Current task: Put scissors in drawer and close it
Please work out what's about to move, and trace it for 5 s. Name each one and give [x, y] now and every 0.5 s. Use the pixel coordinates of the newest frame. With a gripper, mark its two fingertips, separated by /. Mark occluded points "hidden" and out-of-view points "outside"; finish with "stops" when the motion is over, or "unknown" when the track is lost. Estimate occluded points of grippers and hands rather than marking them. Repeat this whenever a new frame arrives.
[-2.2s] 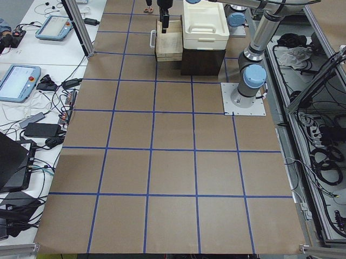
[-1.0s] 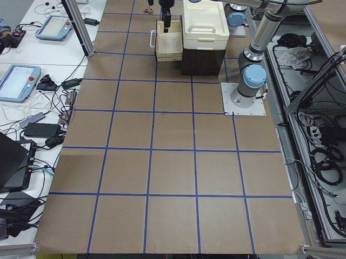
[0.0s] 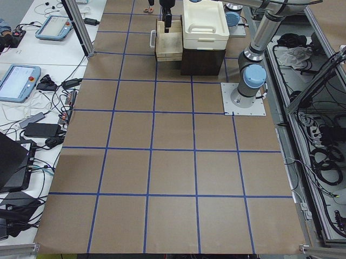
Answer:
robot's right gripper: outside outside outside outside outside [153, 1]/[143, 1] [154, 2]/[144, 3] [155, 3]/[145, 3] [155, 4]/[146, 4] [152, 4]/[148, 5] [150, 0]/[147, 0]

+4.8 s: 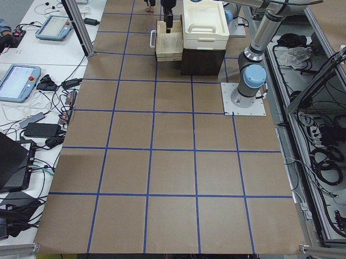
orange-handled scissors: [150, 9] [146, 1] hidden hidden [157, 14] [159, 21] [163, 31] [166, 42] stops
robot's left gripper: [168, 33]/[166, 23] [168, 33]/[166, 23] [168, 33]/[166, 23] [168, 33]/[166, 23] [169, 33]/[167, 23] [170, 32]/[168, 22] [171, 32]/[169, 22] [171, 32]/[169, 22] [172, 32]/[169, 22] [171, 33]/[169, 22] [157, 37]/[155, 26]
robot's right gripper: [151, 3]/[148, 3] outside outside [154, 1]/[150, 2] [160, 12]/[156, 12] [167, 24]/[163, 24] [169, 34]/[165, 34] [170, 35]/[165, 35] [172, 30]/[160, 29] [165, 19]/[156, 13] [163, 2]/outside

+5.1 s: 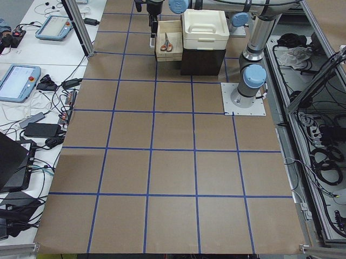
wooden drawer with white handle: [169, 41] [169, 41] [169, 41] [169, 41] [169, 41] [174, 41] [182, 41] [190, 40] [192, 40] stops
robot's left gripper: [154, 38]/[152, 27] [141, 42]/[140, 33] [136, 45]/[136, 37] [141, 47]/[141, 39] [148, 46]/[147, 38] [154, 45]/[154, 37] [162, 46]/[162, 38] [172, 47]/[171, 40] [175, 48]/[173, 41] [166, 46]/[163, 38] [159, 35]/[156, 26]
robot's right gripper: [163, 1]/outside outside outside outside outside stops

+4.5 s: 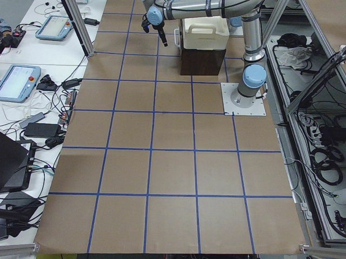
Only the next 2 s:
robot's left gripper: [165, 45]/[162, 38] [159, 34]/[156, 26] [168, 31]/[166, 22] [164, 36]/[162, 26] [162, 35]/[160, 25]

